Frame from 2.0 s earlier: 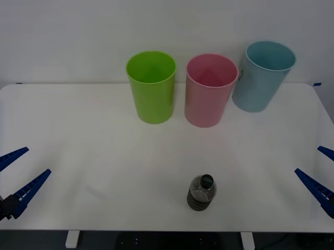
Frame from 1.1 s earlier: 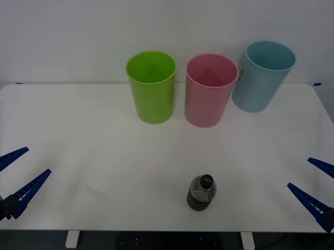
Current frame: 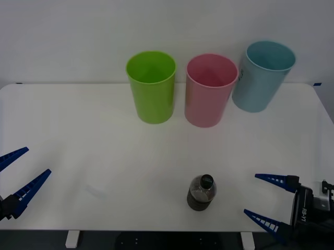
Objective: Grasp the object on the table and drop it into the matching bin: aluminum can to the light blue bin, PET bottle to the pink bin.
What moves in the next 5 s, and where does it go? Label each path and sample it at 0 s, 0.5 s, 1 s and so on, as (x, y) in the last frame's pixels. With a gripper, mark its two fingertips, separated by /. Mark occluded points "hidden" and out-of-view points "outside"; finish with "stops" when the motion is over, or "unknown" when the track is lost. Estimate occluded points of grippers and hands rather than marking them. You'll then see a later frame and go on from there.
PET bottle with black cap: (201, 193) (201, 193) (201, 193) (201, 193) (201, 193) (203, 189) (205, 184) (207, 178) (216, 156) (233, 128) (240, 95)
robot's right gripper: (248, 210)/(258, 177) (230, 211)/(238, 177) (215, 210)/(224, 176) (201, 207)/(211, 174) (192, 208)/(203, 175) (192, 201)/(199, 180) (195, 193)/(197, 187) (198, 180)/(200, 174) (205, 157)/(209, 152) (221, 128)/(225, 123) (230, 99)/(234, 95)

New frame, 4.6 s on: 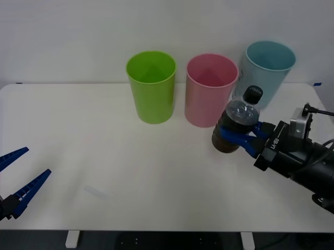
PET bottle with black cap: (236, 122) (241, 88) (237, 59) (224, 45) (215, 38) (214, 47) (212, 87) (211, 92) (210, 96) stops
robot's right gripper: (224, 123)/(228, 119) (231, 91)/(234, 87) (225, 61)/(229, 58) (212, 47)/(216, 43) (204, 42)/(208, 39) (205, 41)/(211, 37) (199, 45)/(222, 30) (209, 54)/(233, 38) (226, 79)/(250, 58) (242, 109)/(265, 82) (259, 136)/(281, 108)

